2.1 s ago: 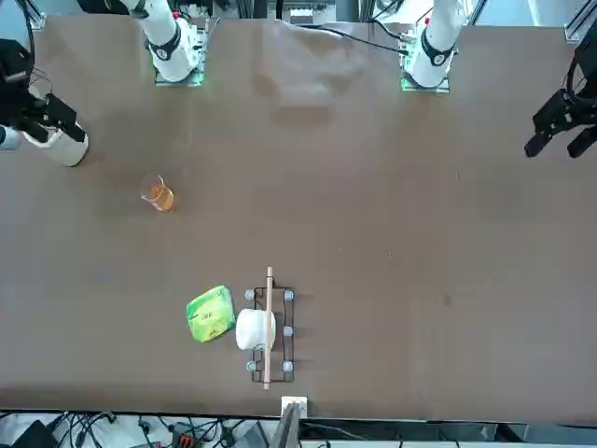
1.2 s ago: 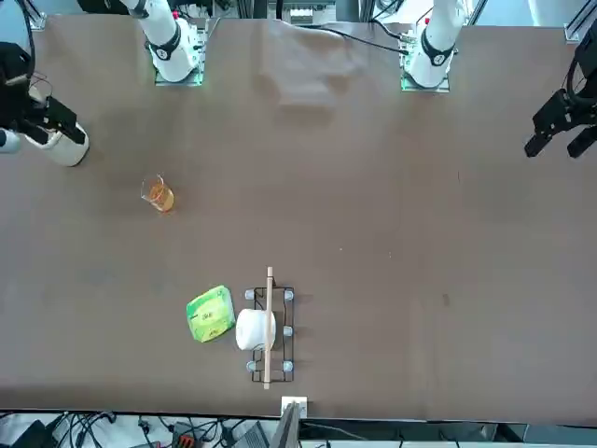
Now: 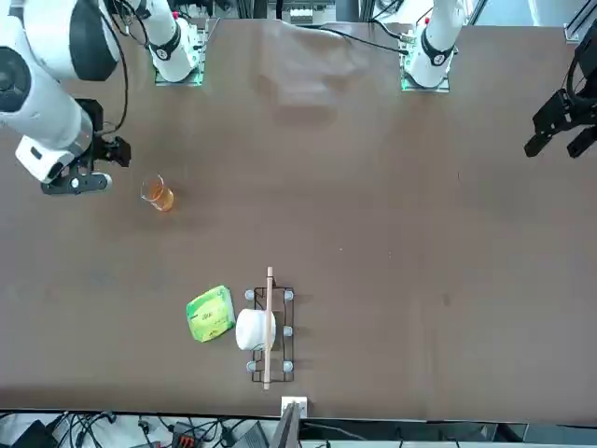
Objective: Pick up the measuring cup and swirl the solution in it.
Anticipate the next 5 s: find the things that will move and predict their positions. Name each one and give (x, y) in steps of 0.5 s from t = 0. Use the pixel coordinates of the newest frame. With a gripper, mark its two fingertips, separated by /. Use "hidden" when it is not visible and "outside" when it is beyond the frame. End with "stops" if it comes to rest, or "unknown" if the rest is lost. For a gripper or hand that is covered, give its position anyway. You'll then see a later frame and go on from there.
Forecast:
left gripper: (126, 164)/(91, 165) (147, 171)/(115, 170) (166, 175)/(137, 173) (181, 178)/(153, 175) (189, 181)/(163, 177) (187, 186)/(161, 181) (185, 189)/(159, 184) (183, 189)/(157, 184) stops

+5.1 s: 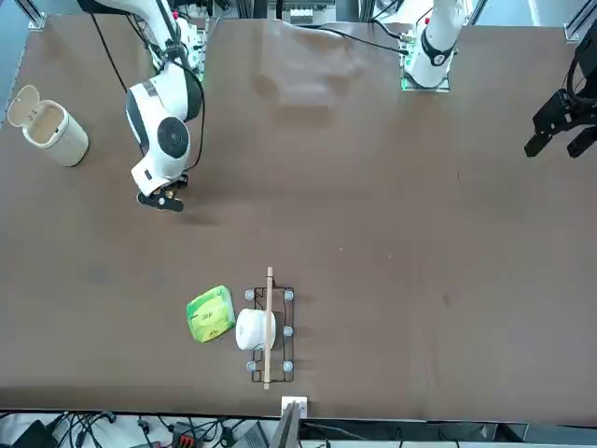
left gripper: (179, 189)/(157, 185) (178, 189)/(157, 185) (177, 190)/(156, 186) (174, 191)/(154, 187) (171, 189)/(150, 187) (167, 187)/(146, 189) stops

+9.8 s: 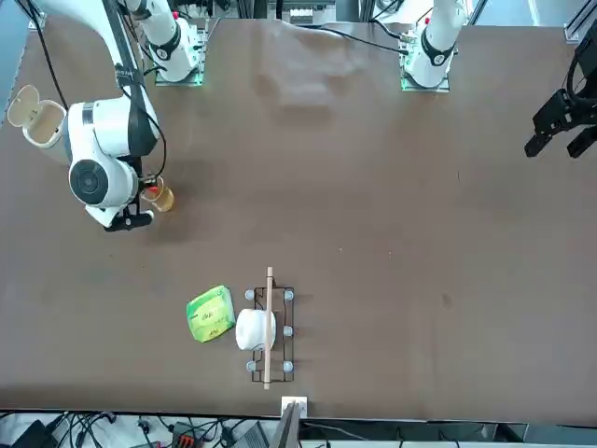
left gripper: (159, 186)/(138, 190) (159, 191)/(139, 196) (164, 192)/(144, 196) (166, 190)/(146, 194) (169, 189)/(149, 193) (172, 190)/(151, 192) (174, 191)/(153, 192) (175, 192)/(152, 193) (172, 193)/(145, 194) (169, 194)/(137, 195) (150, 190)/(115, 191)

